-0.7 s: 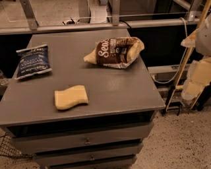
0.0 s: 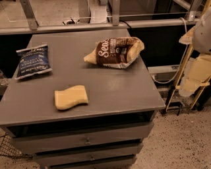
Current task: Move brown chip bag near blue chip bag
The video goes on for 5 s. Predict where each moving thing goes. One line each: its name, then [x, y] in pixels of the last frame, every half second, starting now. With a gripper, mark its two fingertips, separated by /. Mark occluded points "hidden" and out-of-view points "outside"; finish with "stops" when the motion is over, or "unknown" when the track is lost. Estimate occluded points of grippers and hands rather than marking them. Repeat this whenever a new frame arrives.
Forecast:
brown chip bag: [115, 52] [115, 52] [115, 52] [115, 52] [115, 52] [115, 53] [107, 51] [99, 50] [100, 51] [87, 49] [68, 47]
robot gripper: [183, 95]/[180, 41] [157, 74]/[152, 26] [130, 63]/[121, 20] [116, 63]/[107, 25] [106, 64]/[99, 29] [105, 61]/[100, 39] [96, 52]/[94, 40] [89, 45]/[88, 38] [89, 46]/[88, 39] [75, 44]/[74, 38] [55, 44]/[53, 38]

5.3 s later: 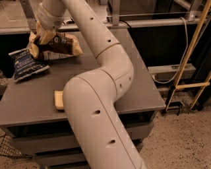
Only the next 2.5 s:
robot gripper: [41, 44]/[39, 38] [40, 43]/[38, 37] [41, 46]/[33, 38] [44, 49]/[28, 33] [51, 48]/[27, 12] [63, 36]/[40, 3]

